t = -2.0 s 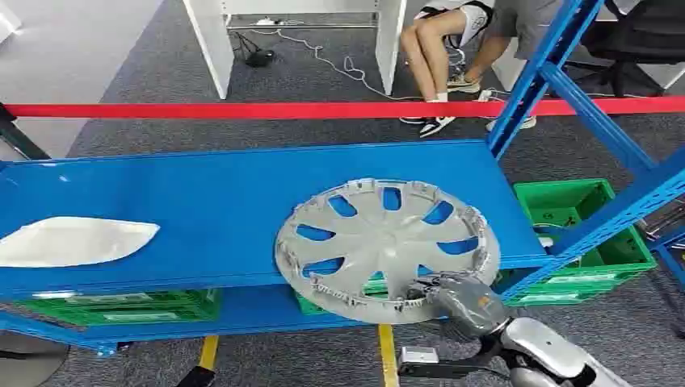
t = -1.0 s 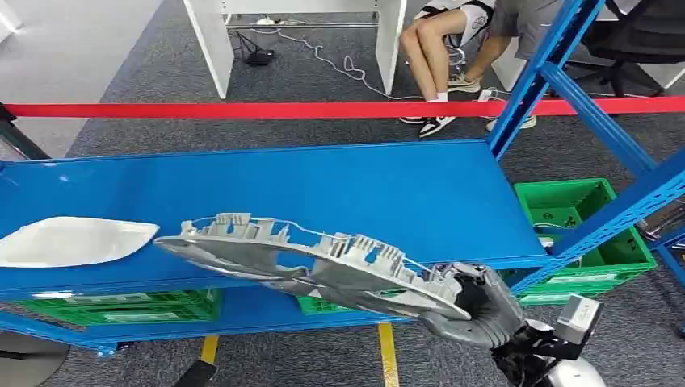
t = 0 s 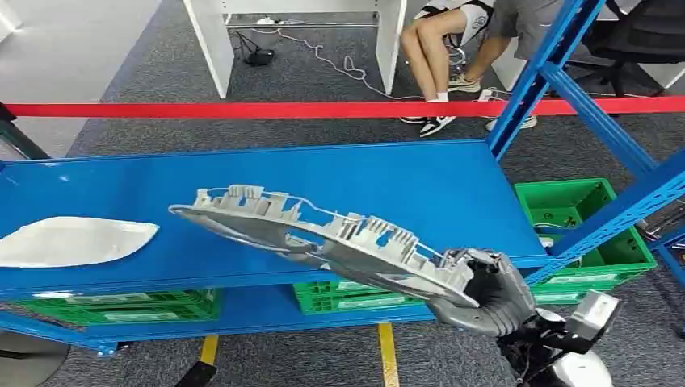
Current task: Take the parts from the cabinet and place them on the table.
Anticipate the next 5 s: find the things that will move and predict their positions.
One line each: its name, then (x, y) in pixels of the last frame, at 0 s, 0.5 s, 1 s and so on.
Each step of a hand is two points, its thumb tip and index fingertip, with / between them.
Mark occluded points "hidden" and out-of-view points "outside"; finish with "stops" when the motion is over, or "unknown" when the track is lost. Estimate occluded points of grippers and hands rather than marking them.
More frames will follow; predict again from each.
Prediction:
grey wheel cover: (323, 250) (329, 243) (335, 235) (336, 231) (342, 232) (351, 236) (370, 247) (389, 254) (401, 243) (407, 238) (408, 238)
right robot hand: (428, 303)/(440, 262) (435, 296)/(446, 257) (441, 290)/(452, 251) (444, 286)/(456, 247) (440, 286)/(455, 248) (448, 293)/(464, 255) (467, 310)/(487, 271) (485, 323)/(509, 284) (498, 315)/(524, 276) (500, 312)/(529, 273) (502, 313)/(531, 272)

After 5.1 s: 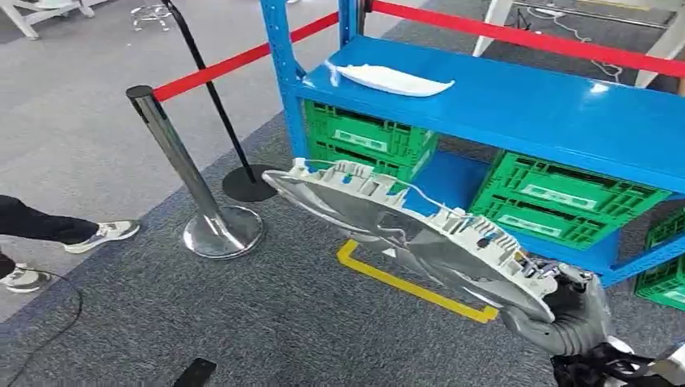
grey wheel cover: (408, 238) (400, 232) (402, 236) (407, 239) (417, 239) (427, 240) (444, 248) (448, 237) (442, 225) (446, 228) (445, 230)
right robot hand: (502, 313)/(531, 272) (496, 306)/(523, 264) (498, 311)/(527, 268) (503, 315)/(532, 272) (511, 315)/(542, 274) (520, 316)/(551, 277) (536, 324)/(566, 284) (548, 312)/(578, 271) (542, 300)/(573, 257) (546, 303)/(577, 259) (547, 308)/(579, 263)

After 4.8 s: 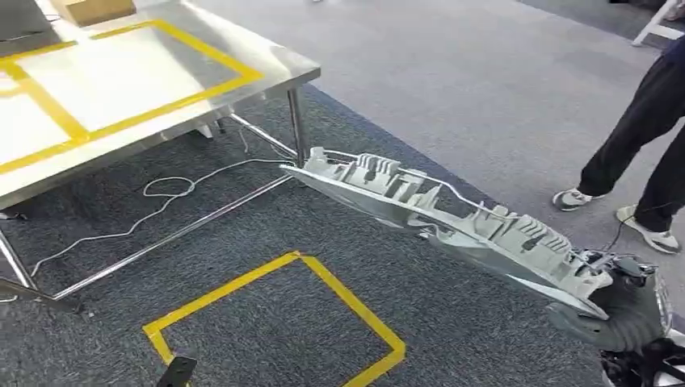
grey wheel cover: (445, 231) (444, 229) (441, 233) (438, 234) (432, 231) (430, 230) (432, 232) (442, 231) (440, 233) stops
right robot hand: (549, 308)/(579, 263) (545, 308)/(578, 263) (541, 314)/(573, 266) (539, 317)/(570, 267) (538, 315)/(570, 265) (536, 313)/(564, 262) (535, 315)/(564, 264) (541, 314)/(570, 265) (542, 317)/(570, 267) (533, 312)/(562, 264) (533, 314)/(563, 264)

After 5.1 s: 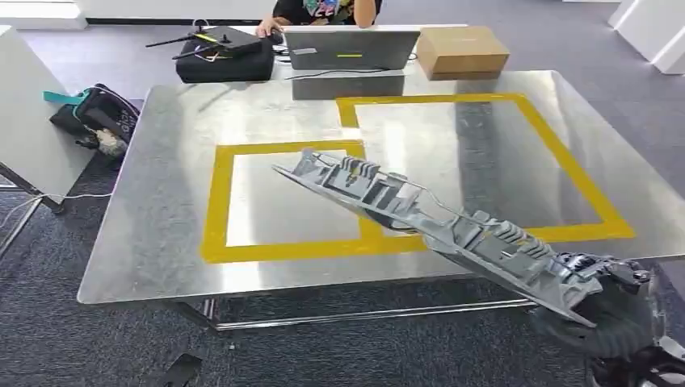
grey wheel cover: (436, 233) (436, 232) (437, 231) (469, 228) (548, 223) (622, 226) (614, 212) (549, 185) (499, 171) (475, 172) (473, 173)
right robot hand: (533, 314)/(563, 264) (530, 311)/(558, 261) (530, 310)/(556, 261) (543, 300)/(572, 257) (585, 279)/(614, 247) (655, 271)/(661, 244) (638, 263)/(631, 242) (555, 228)/(544, 210) (502, 212)/(491, 193) (481, 215)/(470, 195) (478, 216)/(463, 189)

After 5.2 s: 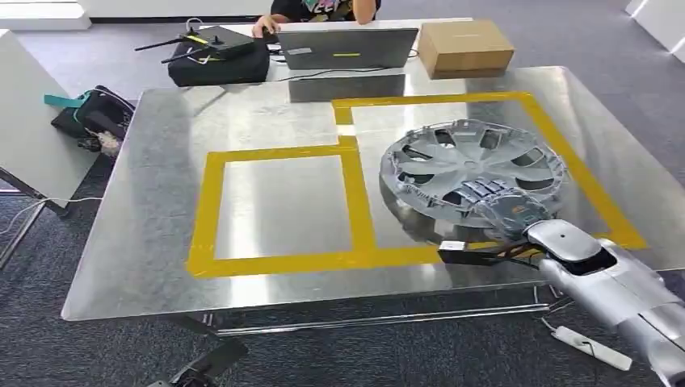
grey wheel cover: (474, 173) (472, 174) (470, 175) (470, 175) (474, 176) (459, 173) (455, 159) (445, 140) (433, 122) (441, 113) (414, 106)
right robot hand: (478, 216)/(461, 185) (494, 208)/(509, 156) (511, 200)/(558, 126) (629, 272)/(681, 184) (654, 284)/(683, 203) (657, 282)/(683, 201) (655, 282)/(683, 200) (652, 281)/(683, 199) (649, 281)/(682, 197) stops

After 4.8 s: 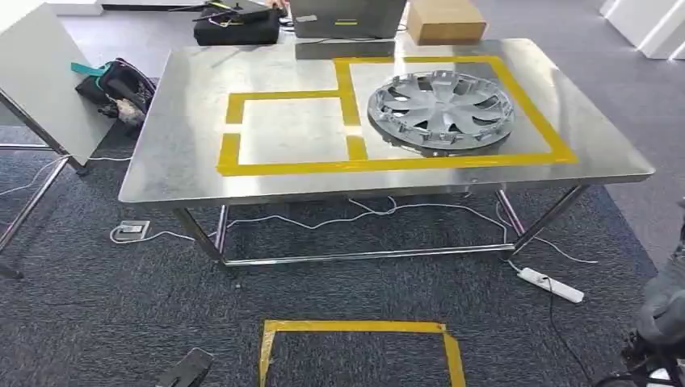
grey wheel cover: (441, 110) (372, 99) (324, 96) (242, 100) (165, 112) (91, 129) (26, 147) (0, 166) hidden hidden hidden
right robot hand: (648, 284)/(681, 200) (645, 283)/(680, 199) (645, 284)/(679, 201) (642, 283)/(675, 201) (640, 281)/(672, 200) (638, 279)/(670, 199) (637, 277)/(668, 196) (642, 277)/(669, 193) (649, 292)/(673, 208) (658, 283)/(683, 203) (619, 263)/(609, 191)

